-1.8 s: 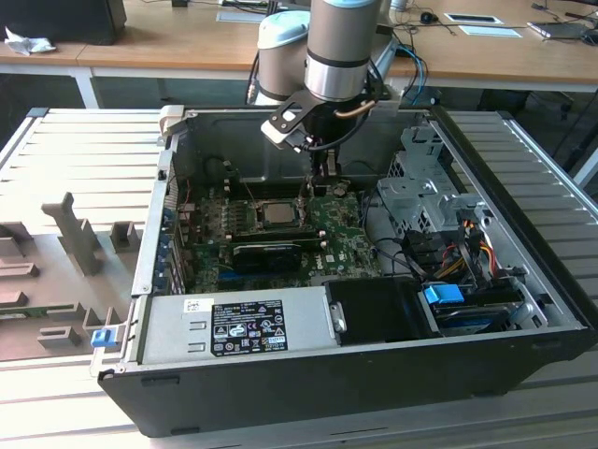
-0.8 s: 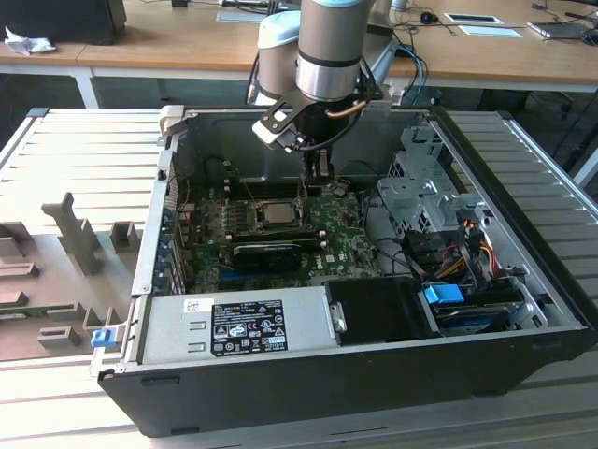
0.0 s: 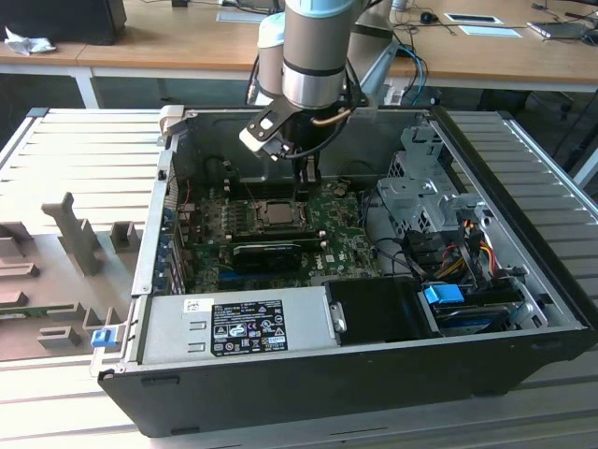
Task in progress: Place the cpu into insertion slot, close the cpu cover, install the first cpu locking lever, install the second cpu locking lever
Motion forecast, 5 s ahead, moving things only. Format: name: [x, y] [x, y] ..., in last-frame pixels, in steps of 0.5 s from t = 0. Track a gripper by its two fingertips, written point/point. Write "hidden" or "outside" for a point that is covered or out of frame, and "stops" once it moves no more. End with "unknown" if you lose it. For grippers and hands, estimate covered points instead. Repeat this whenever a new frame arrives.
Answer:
gripper: [302, 207]/[302, 207] [298, 209]/[298, 209] [291, 210]/[291, 210] [283, 210]/[283, 210] [279, 212]/[279, 212] [274, 215]/[274, 215] [271, 218]/[271, 218] [270, 221]/[270, 221] [270, 221]/[270, 221] [272, 218]/[272, 218] [276, 218]/[276, 218]

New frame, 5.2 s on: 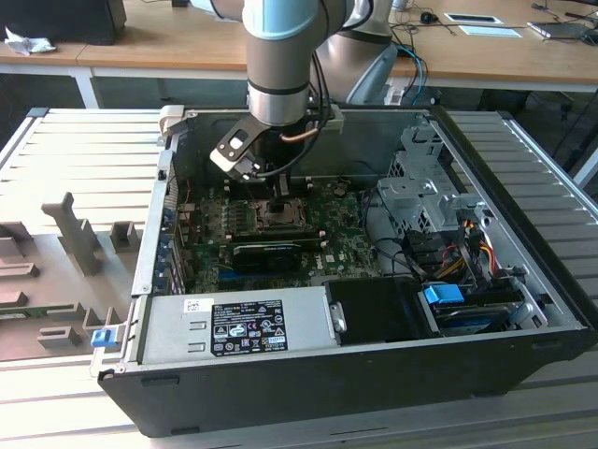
gripper: [279, 218]/[279, 218] [281, 218]/[281, 218] [281, 217]/[281, 217] [281, 216]/[281, 216] [281, 216]/[281, 216] [281, 216]/[281, 215] [281, 208]/[281, 208] [281, 204]/[281, 204] [281, 202]/[281, 201] [281, 197]/[281, 197] [281, 189]/[281, 189]

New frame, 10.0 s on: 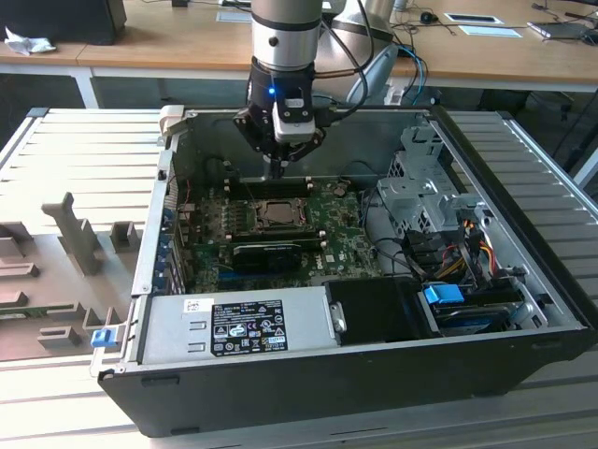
gripper: [277, 185]/[277, 184] [277, 185]/[276, 185] [276, 185]/[276, 185] [276, 186]/[276, 186] [269, 186]/[269, 186] [261, 188]/[260, 188] [251, 189]/[251, 189] [250, 189]/[250, 189] [249, 190]/[249, 191] [247, 192]/[247, 192] [241, 193]/[240, 193]

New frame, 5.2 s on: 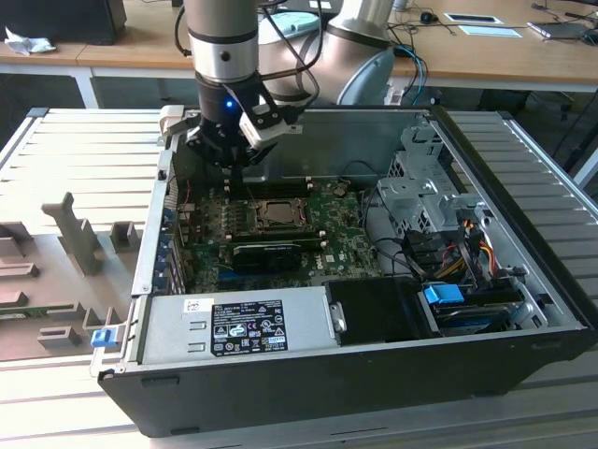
cpu locking lever: [248, 190] [248, 190] [249, 190] [251, 189] [253, 188] [258, 188] [273, 193] stops
gripper: [237, 195]/[237, 195] [234, 193]/[234, 193] [233, 190]/[232, 190] [234, 188]/[233, 188] [245, 187]/[245, 188] [255, 187]/[255, 187] [263, 188]/[263, 188] [267, 188]/[267, 188] [269, 192]/[269, 192] [271, 193]/[271, 193] [275, 192]/[275, 192]

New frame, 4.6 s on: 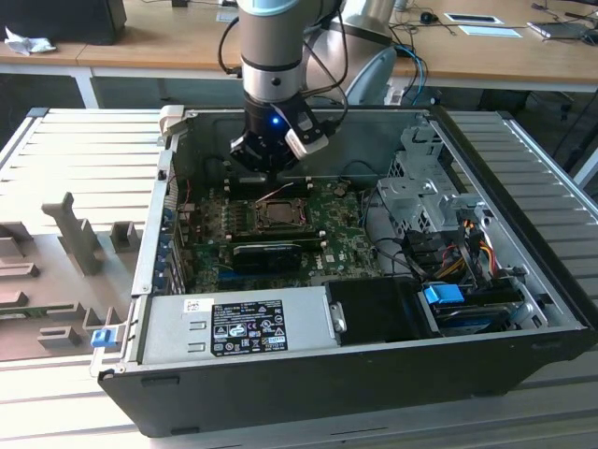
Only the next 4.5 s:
gripper: [272, 193]/[272, 193] [276, 192]/[276, 192] [278, 192]/[278, 192] [279, 193]/[278, 193] [282, 195]/[281, 195] [284, 197]/[284, 197] stops

